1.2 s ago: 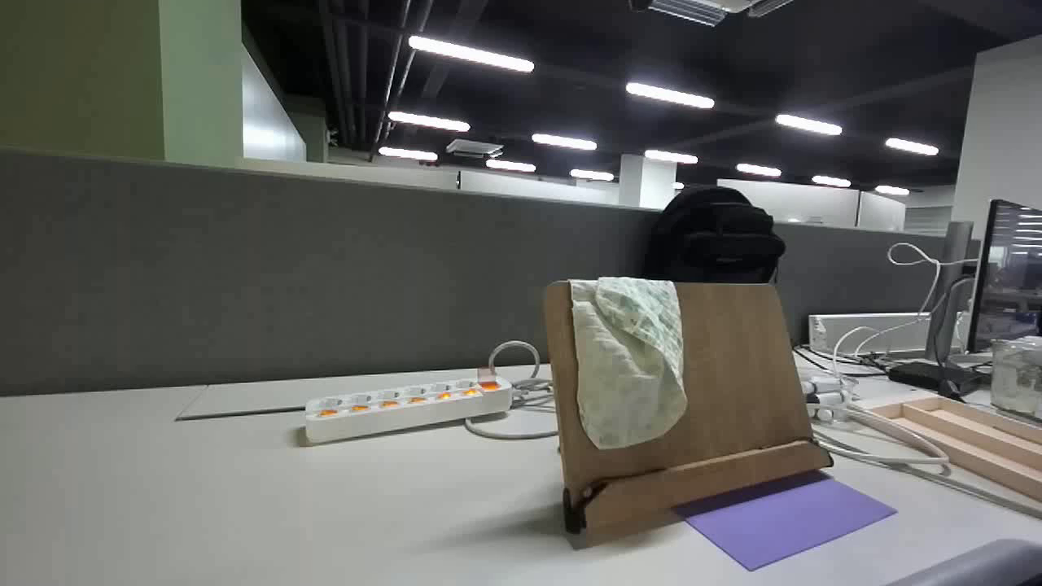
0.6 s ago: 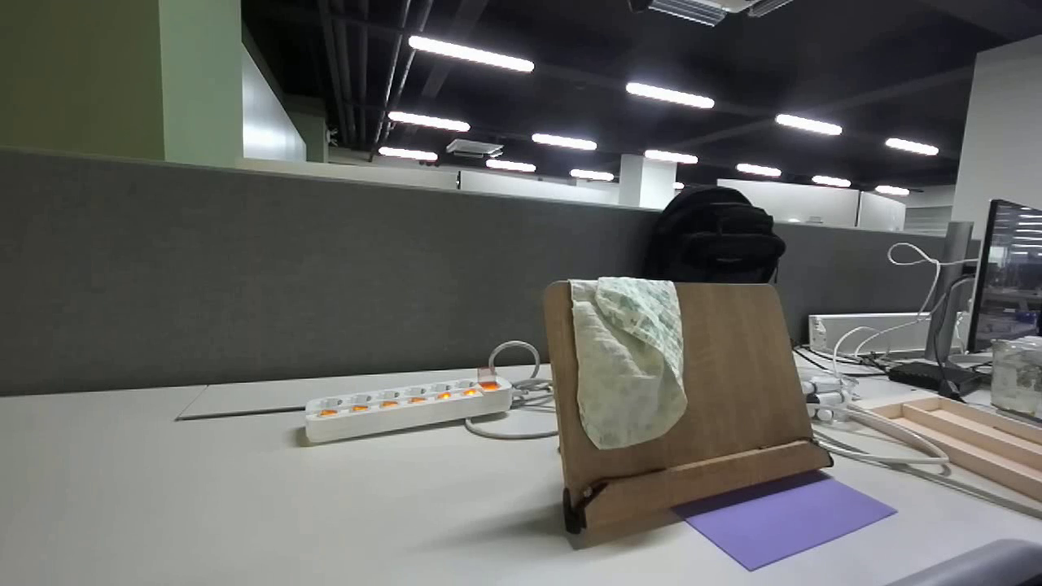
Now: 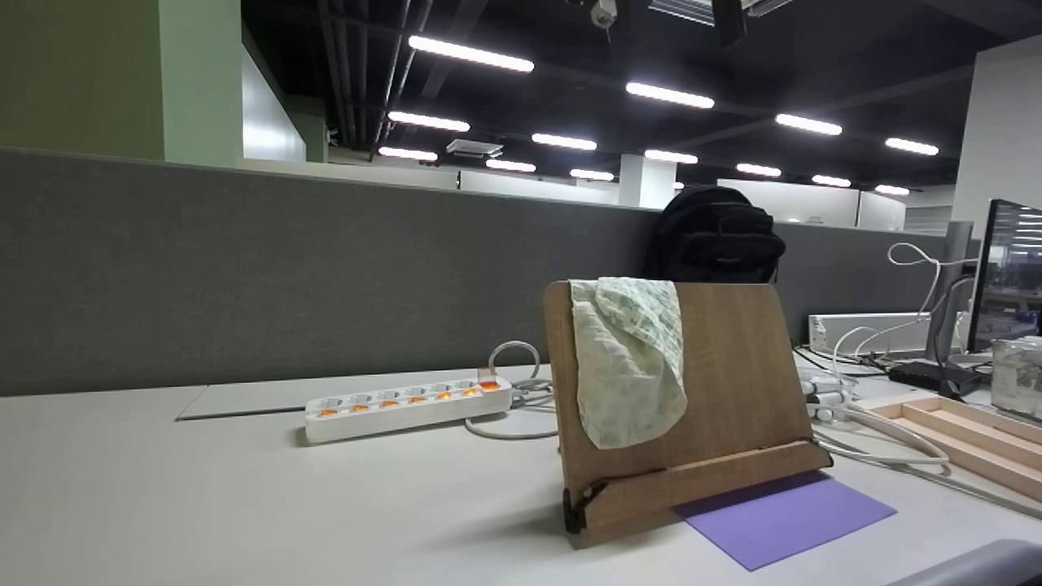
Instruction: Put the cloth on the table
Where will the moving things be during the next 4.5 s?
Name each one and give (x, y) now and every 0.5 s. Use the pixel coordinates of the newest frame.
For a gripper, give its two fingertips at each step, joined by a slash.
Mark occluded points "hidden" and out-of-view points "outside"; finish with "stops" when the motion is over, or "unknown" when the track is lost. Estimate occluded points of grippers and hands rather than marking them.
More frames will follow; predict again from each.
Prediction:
white and green patterned cloth: (628, 360) (628, 360) (628, 360) (628, 360) (628, 360) (617, 364) (577, 363) (487, 368) (419, 421) (405, 480)
gripper: (725, 47)/(629, 58) (706, 154)/(623, 162) (695, 212)/(631, 219) (687, 243)/(629, 252) (661, 276)/(606, 286) (627, 305)/(599, 311) (581, 304)/(577, 305) (488, 289)/(486, 289) (433, 346)/(430, 347) (412, 413)/(408, 414)

